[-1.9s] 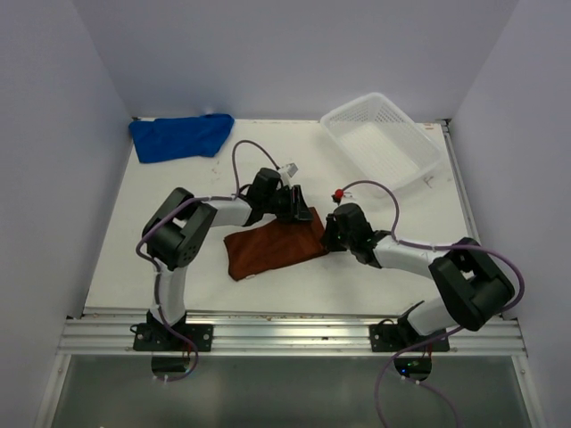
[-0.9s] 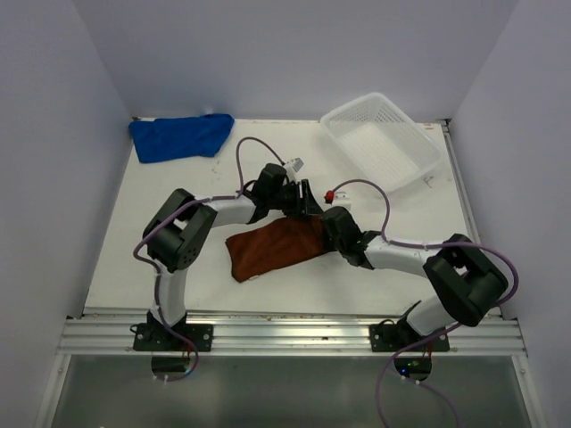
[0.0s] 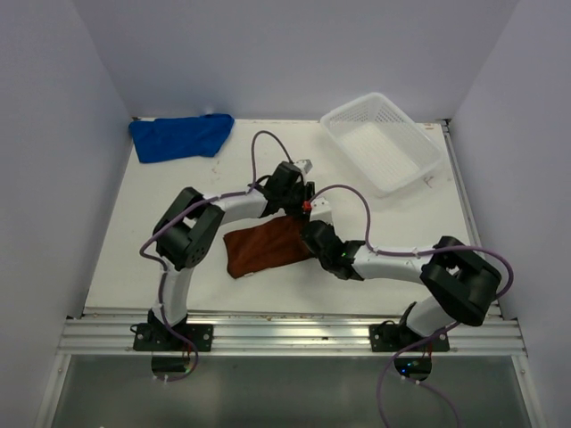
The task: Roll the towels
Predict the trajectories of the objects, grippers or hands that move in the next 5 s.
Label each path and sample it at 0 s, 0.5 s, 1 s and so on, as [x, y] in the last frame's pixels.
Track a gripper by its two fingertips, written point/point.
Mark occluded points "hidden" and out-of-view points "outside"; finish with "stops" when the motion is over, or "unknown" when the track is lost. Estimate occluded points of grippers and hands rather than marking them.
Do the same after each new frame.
brown towel: [270, 244] [270, 244] [267, 247] [265, 249] [265, 249] [264, 248] [263, 248] [263, 248] [261, 249] [261, 250] [265, 255]
robot's left gripper: [308, 214]/[318, 214] [310, 215]/[311, 215] [304, 218]/[304, 218] [302, 217]/[303, 216] [300, 218]/[301, 218] [298, 215]/[298, 215] [297, 215]/[297, 215] [295, 215]/[296, 215] [294, 216]/[295, 216] stops
robot's right gripper: [314, 238]/[316, 238] [315, 238]/[317, 238] [313, 240]/[315, 239] [303, 247]/[304, 246] [302, 250]/[304, 247] [302, 258]/[311, 250] [313, 240]/[328, 237] [303, 240]/[317, 242] [300, 244]/[312, 246] [303, 248]/[307, 249] [309, 248]/[309, 248]

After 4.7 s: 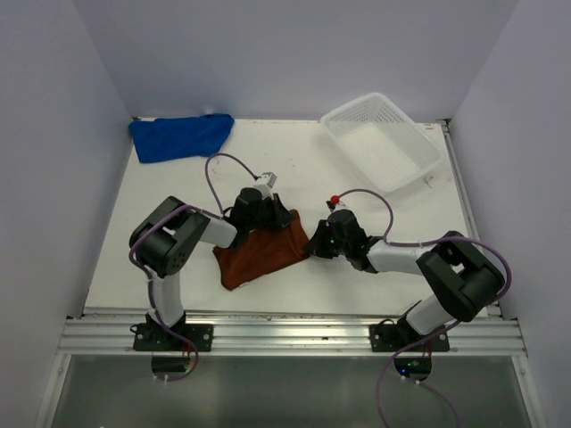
brown towel: [261, 251] [264, 257] [263, 259] [260, 261] [257, 264] [254, 267] [254, 269] stops
robot's left gripper: [293, 217]/[294, 217] [288, 218]/[292, 218] [281, 210]/[289, 209] [281, 205]/[289, 204] [282, 202]/[289, 200] [284, 211]/[290, 210] [283, 225]/[288, 223] [280, 232]/[285, 231] [279, 233]/[284, 232] stops
robot's right gripper: [305, 249]/[305, 249] [309, 248]/[309, 248] [306, 252]/[306, 252] [301, 254]/[302, 254] [297, 257]/[297, 257] [289, 260]/[289, 260] [287, 263]/[288, 262] [289, 264]/[289, 264] [288, 267]/[291, 264] [287, 272]/[296, 263] [286, 270]/[303, 260]

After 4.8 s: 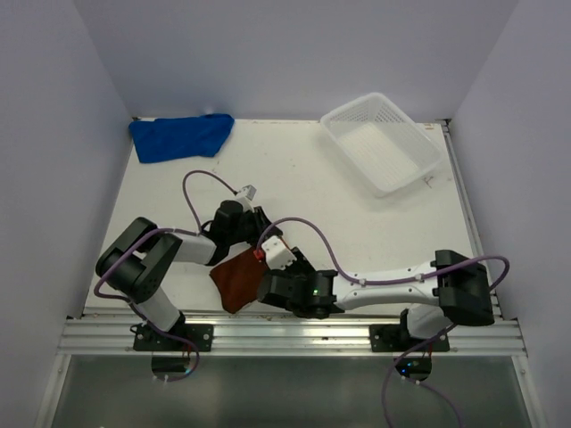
brown towel: [253, 273] [253, 274] [253, 274] [253, 274] [251, 274] [250, 277] [250, 283] stops
robot's left gripper: [276, 233]/[281, 232] [276, 233]/[280, 233] [276, 234]/[281, 233] [277, 232]/[281, 231] [280, 215]/[285, 214] [280, 221]/[284, 221] [281, 244]/[286, 243] [280, 250]/[284, 249] stops
robot's right gripper: [285, 275]/[300, 263] [287, 258]/[304, 252] [289, 266]/[301, 263] [292, 264]/[293, 264] [292, 263]/[293, 262] [285, 266]/[285, 265] [285, 269]/[286, 269] [284, 276]/[292, 266] [282, 281]/[301, 267] [279, 262]/[299, 256] [278, 271]/[292, 268]

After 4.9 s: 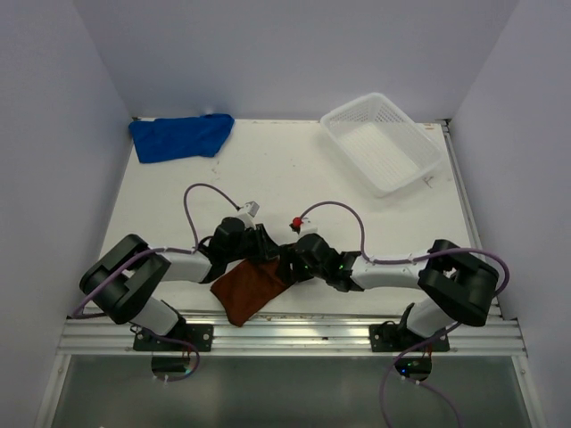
brown towel: [251, 286] [252, 285] [253, 281] [254, 279] [255, 277] [255, 276] [256, 276] [256, 277] [255, 278] [257, 277] [260, 276]
robot's left gripper: [279, 251]/[283, 250] [278, 249]/[282, 249] [275, 208]/[280, 208] [277, 204]/[283, 204] [279, 222]/[284, 222] [276, 244]/[280, 244] [275, 244]/[279, 244] [274, 245]/[278, 244] [274, 245]/[277, 245] [272, 245]/[276, 245] [274, 233]/[279, 233]
robot's right gripper: [277, 272]/[293, 267] [279, 272]/[283, 271] [285, 265]/[289, 263] [285, 255]/[289, 252] [277, 261]/[280, 259] [278, 265]/[282, 262] [279, 271]/[292, 260] [278, 265]/[300, 251] [277, 262]/[297, 254] [275, 267]/[283, 264] [284, 263]/[287, 262]

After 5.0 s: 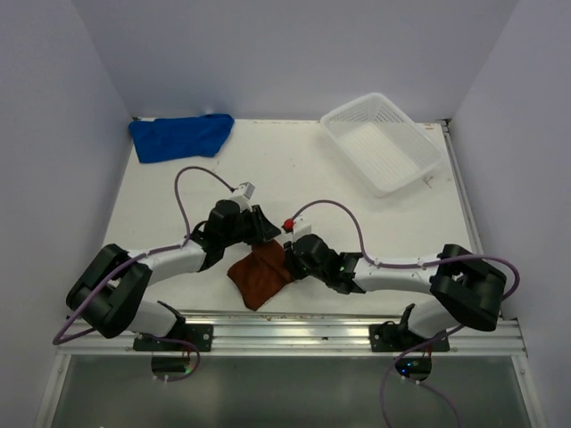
brown towel: [261, 275] [261, 273] [259, 277] [257, 281] [255, 283] [254, 284] [253, 285] [253, 284] [260, 277] [270, 268] [270, 271]
robot's left gripper: [275, 231]/[280, 231] [277, 226]/[281, 225] [279, 229]/[284, 228] [271, 249]/[275, 249] [269, 251]/[273, 251] [268, 251]/[272, 251] [267, 251]/[271, 251] [264, 250]/[268, 250] [264, 238]/[268, 238] [266, 237]/[271, 236] [270, 236]/[274, 235]
robot's right gripper: [285, 263]/[288, 262] [283, 265]/[286, 263] [275, 272]/[277, 270] [271, 277]/[275, 273] [272, 284]/[288, 269] [276, 265]/[294, 257] [266, 280]/[279, 275] [268, 280]/[271, 279] [275, 273]/[278, 271] [281, 267]/[283, 264] [274, 275]/[276, 272]

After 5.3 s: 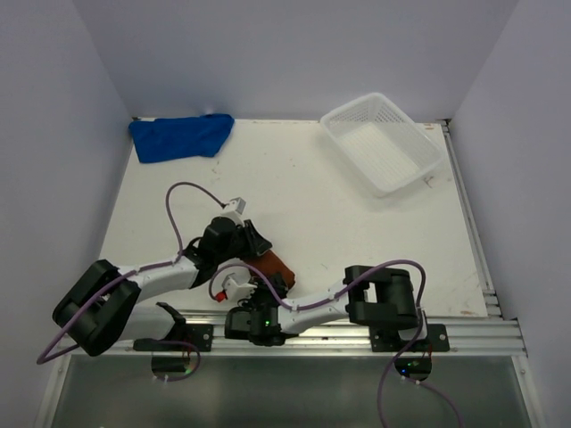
robot's left gripper: [267, 245]/[271, 244] [261, 249]/[265, 248] [259, 250]/[263, 250] [257, 252]/[261, 251] [257, 252]/[260, 252] [255, 241]/[260, 240] [257, 251]/[262, 250] [256, 254]/[261, 253] [255, 255]/[260, 254] [253, 255]/[258, 254] [232, 226]/[239, 224]
robot's right gripper: [273, 277]/[276, 272] [273, 280]/[288, 265] [270, 267]/[292, 251] [262, 284]/[279, 269] [264, 280]/[273, 271] [263, 284]/[273, 272] [264, 280]/[277, 265] [258, 289]/[276, 267] [254, 287]/[271, 270] [258, 285]/[266, 276] [267, 283]/[274, 275]

